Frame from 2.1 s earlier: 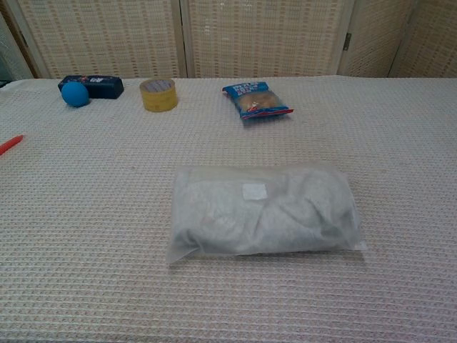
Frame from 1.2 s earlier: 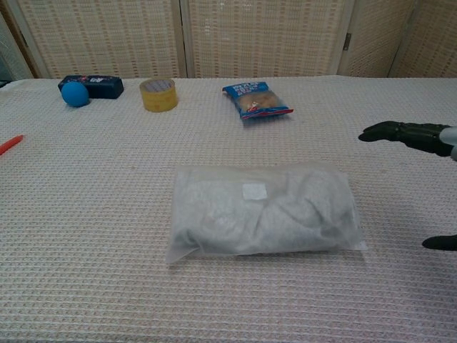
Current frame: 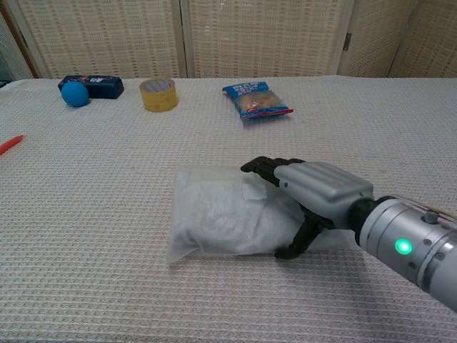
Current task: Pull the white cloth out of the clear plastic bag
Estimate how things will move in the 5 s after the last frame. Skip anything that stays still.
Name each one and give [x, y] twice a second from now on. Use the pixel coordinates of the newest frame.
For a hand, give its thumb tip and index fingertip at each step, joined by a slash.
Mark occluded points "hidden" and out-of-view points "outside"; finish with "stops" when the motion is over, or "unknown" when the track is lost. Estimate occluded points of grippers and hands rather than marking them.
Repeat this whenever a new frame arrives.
clear plastic bag: [263, 210] [252, 193] [249, 173] [247, 167] stops
white cloth: [264, 211] [253, 194] [250, 174] [248, 169] stops
left robot hand: outside outside outside outside [38, 208]/[47, 163] [102, 234]/[100, 208] [125, 220]/[125, 201] [158, 217]/[154, 194] [173, 210]/[164, 189] [180, 205]/[165, 189] [177, 195]/[165, 185]
right robot hand: [276, 254]/[241, 169] [256, 229]/[233, 150] [252, 203]/[232, 130] [272, 194]/[250, 119] [356, 173]/[337, 89] [399, 157]/[390, 81] [408, 161]/[397, 86] [414, 160]/[403, 87] [419, 158]/[408, 86] [422, 158]/[410, 86] [427, 156]/[415, 85]

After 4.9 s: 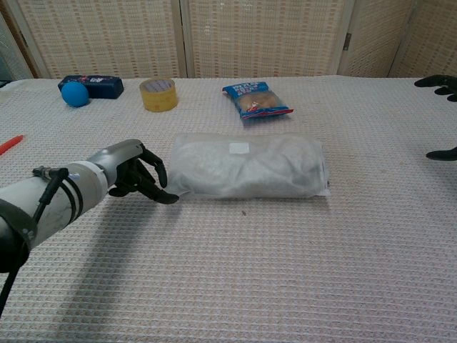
left robot hand: [178, 198]/[164, 186] [176, 184]/[166, 183] [174, 182]/[164, 182] [172, 187]/[161, 186] [170, 191]/[159, 183] [170, 202]/[163, 169] [174, 192]/[166, 177] [173, 186]/[166, 183] [170, 184]/[163, 181] [165, 181]/[158, 178] [158, 178]/[152, 174]
right robot hand: [427, 155]/[415, 84] [427, 159]/[415, 89] [418, 169]/[406, 114] [422, 163]/[409, 108] [429, 149]/[416, 91] [427, 152]/[414, 94] [430, 151]/[417, 93] [433, 150]/[420, 92] [411, 157]/[399, 110] [362, 164]/[353, 133] [342, 174]/[334, 148]

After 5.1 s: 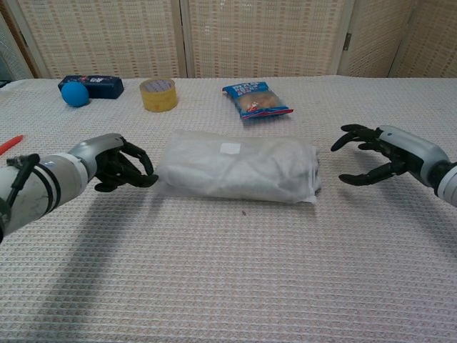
clear plastic bag: [237, 167] [236, 167] [231, 168] [231, 167] [226, 167] [218, 167] [201, 165] [181, 160] [155, 166] [166, 170] [166, 170]
white cloth: [240, 169] [239, 169] [233, 170] [234, 170] [235, 171] [253, 172] [305, 169] [371, 164] [424, 167] [427, 179] [427, 179]
left robot hand: [157, 177]/[151, 174] [156, 176]/[149, 173] [151, 174]/[144, 171] [149, 172]/[142, 169] [145, 168]/[138, 165] [136, 164]/[129, 162] [119, 158]/[111, 155] [97, 150]/[90, 147] [69, 161]/[61, 157] [89, 160]/[81, 108] outside
right robot hand: [340, 177]/[332, 150] [316, 183]/[312, 156] [306, 186]/[307, 163] [318, 154]/[311, 156] [333, 152]/[322, 157] [360, 144]/[348, 150] outside outside outside outside outside

